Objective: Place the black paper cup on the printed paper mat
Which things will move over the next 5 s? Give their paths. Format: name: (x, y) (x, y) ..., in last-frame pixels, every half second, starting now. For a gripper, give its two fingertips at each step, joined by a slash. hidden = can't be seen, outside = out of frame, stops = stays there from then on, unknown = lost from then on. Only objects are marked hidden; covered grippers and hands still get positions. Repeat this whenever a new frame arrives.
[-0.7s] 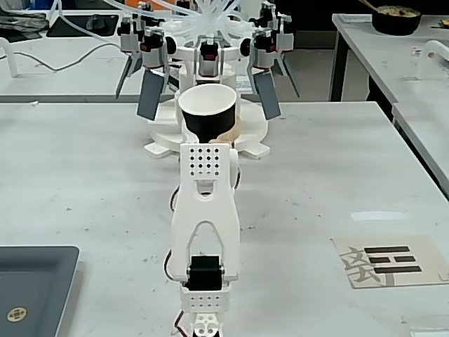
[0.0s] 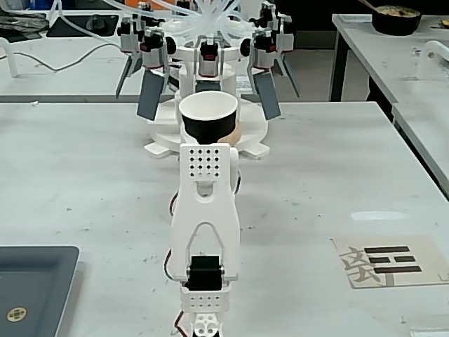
black paper cup: (209, 126) (211, 133) (213, 141) (239, 151) (281, 163) (330, 179) (377, 193) (406, 205) (411, 218) (410, 225) (408, 225)
gripper: (217, 134)/(213, 134) (217, 138)/(213, 138) (219, 146)/(214, 146) (230, 159)/(226, 159) (283, 173)/(278, 172) (333, 189)/(329, 187) (386, 196)/(382, 194) (411, 210)/(408, 208) (411, 224)/(408, 223) (412, 228)/(406, 224) (420, 240)/(391, 219)

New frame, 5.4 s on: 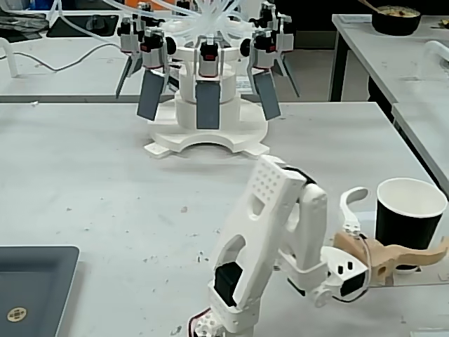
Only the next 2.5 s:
gripper: (413, 240)/(379, 213) (384, 220)/(351, 196) (341, 167)/(315, 155) (270, 141)/(251, 139) (223, 138)/(205, 139) (218, 126)/(203, 127)

